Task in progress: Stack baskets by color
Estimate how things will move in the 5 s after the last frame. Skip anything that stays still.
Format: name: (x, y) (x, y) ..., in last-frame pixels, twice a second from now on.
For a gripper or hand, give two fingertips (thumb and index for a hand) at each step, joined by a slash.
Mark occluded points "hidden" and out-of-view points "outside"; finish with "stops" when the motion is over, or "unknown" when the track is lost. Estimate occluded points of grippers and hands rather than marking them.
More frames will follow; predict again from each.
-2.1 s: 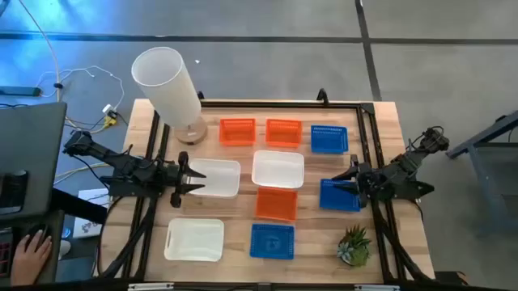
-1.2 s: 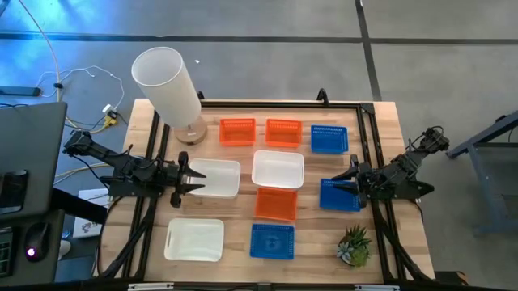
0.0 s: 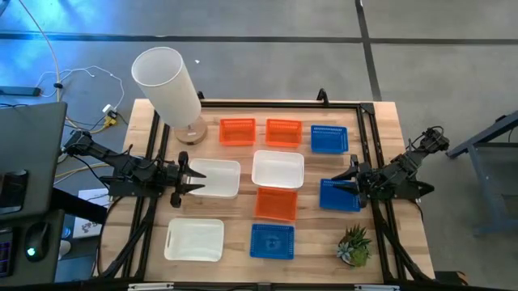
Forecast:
hand on the right: outside outside (15, 74)/(16, 80) (41, 30)/(43, 36) (79, 28)/(81, 34) outside outside (212, 8)/(208, 12) (268, 7)/(262, 12) (293, 7)/(287, 12) (327, 8)/(321, 14)
robot's right gripper: (332, 186)/(331, 180) (332, 186)/(331, 180) (332, 186)/(331, 180) (332, 186)/(331, 180) (332, 186)/(331, 180) (332, 186)/(331, 180) (332, 186)/(331, 180) (332, 186)/(331, 180) (333, 182)/(332, 177) (337, 166)/(337, 161) (342, 156)/(341, 152)

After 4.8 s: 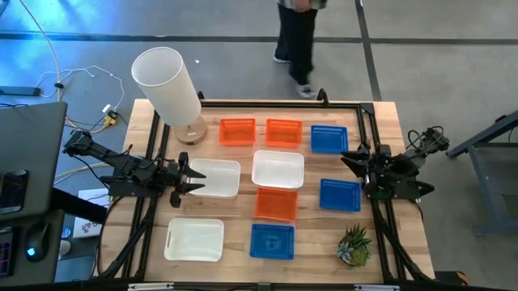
blue plastic basket: (340, 195) (340, 195) (340, 195) (340, 195) (340, 195) (340, 195) (340, 195) (339, 192) (335, 181) (331, 171) (331, 155)
hand on the right: (308, 7)/(302, 11) (355, 10)/(349, 17) (402, 13)/(397, 22) outside outside outside outside outside outside outside outside
robot's right gripper: (341, 158)/(341, 153) (338, 159)/(338, 155) (328, 168)/(329, 163) (333, 168)/(335, 163) (335, 180)/(337, 175) (332, 181)/(333, 176) (335, 185)/(338, 176) (337, 186)/(338, 180) (344, 183)/(344, 182) (338, 165)/(338, 165) (331, 138)/(331, 138)

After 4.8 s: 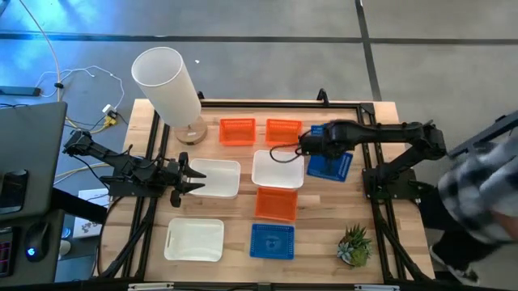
blue plastic basket: (329, 165) (332, 141) (333, 129) (332, 128) (332, 132) (332, 135) (330, 136) (330, 136) (330, 135) (331, 133) (331, 130)
robot's right gripper: (331, 149)/(331, 149) (334, 124)/(334, 124) (332, 114)/(332, 114) (332, 115)/(332, 115) (331, 120)/(331, 120) (330, 123)/(330, 123) (329, 125)/(329, 121) (326, 124)/(326, 121) (326, 124)/(327, 121) (330, 122)/(330, 122) (328, 115)/(328, 115)

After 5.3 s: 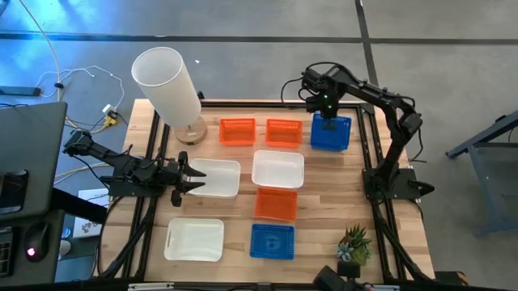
robot's right gripper: (328, 119)/(328, 119) (327, 119)/(327, 119) (329, 120)/(329, 120) (328, 123)/(328, 123) (326, 123)/(326, 120) (328, 123)/(328, 123) (329, 127)/(329, 127) (327, 128)/(327, 127) (328, 127)/(328, 123) (321, 132)/(322, 128) (305, 151)/(307, 146)

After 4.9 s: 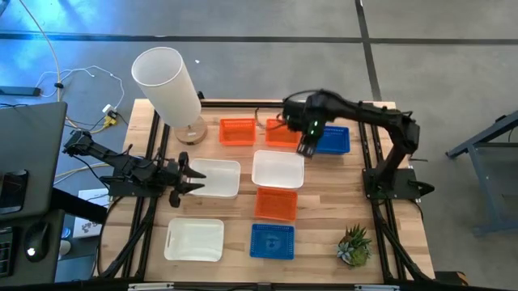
robot's left gripper: (206, 178)/(205, 185) (204, 168)/(204, 176) (209, 150)/(210, 159) (223, 138)/(225, 149) (232, 137)/(234, 147) (235, 139)/(236, 148) (231, 137)/(232, 146) (230, 139)/(231, 145) (229, 142)/(229, 142) stops
robot's right gripper: (308, 146)/(310, 141) (300, 164)/(302, 159) (288, 173)/(290, 168) (285, 168)/(288, 163) (284, 166)/(287, 161) (283, 167)/(286, 162) (282, 169)/(285, 164) (282, 169)/(284, 164) (282, 169)/(284, 164) (281, 169)/(284, 164) (281, 164)/(284, 159)

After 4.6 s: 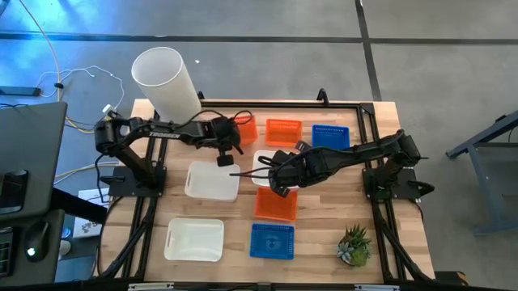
orange plastic basket: (239, 132) (238, 135) (237, 138) (236, 137) (237, 132) (238, 133) (241, 132) (254, 131) (272, 122) (290, 119) (299, 125)
robot's left gripper: (231, 143)/(231, 143) (228, 141)/(228, 141) (228, 151)/(228, 151) (226, 150)/(226, 150) (227, 145)/(227, 145) (228, 144)/(228, 144) (231, 144)/(231, 145) (232, 145)/(232, 154) (234, 155)/(234, 164) stops
robot's right gripper: (281, 168)/(284, 163) (280, 160)/(284, 155) (267, 144)/(271, 141) (260, 130)/(267, 125) (252, 128)/(262, 124) (253, 133)/(259, 129) (256, 131)/(256, 131) (266, 126)/(266, 126) (284, 109)/(284, 109) (304, 110)/(304, 110) (315, 114)/(315, 114)

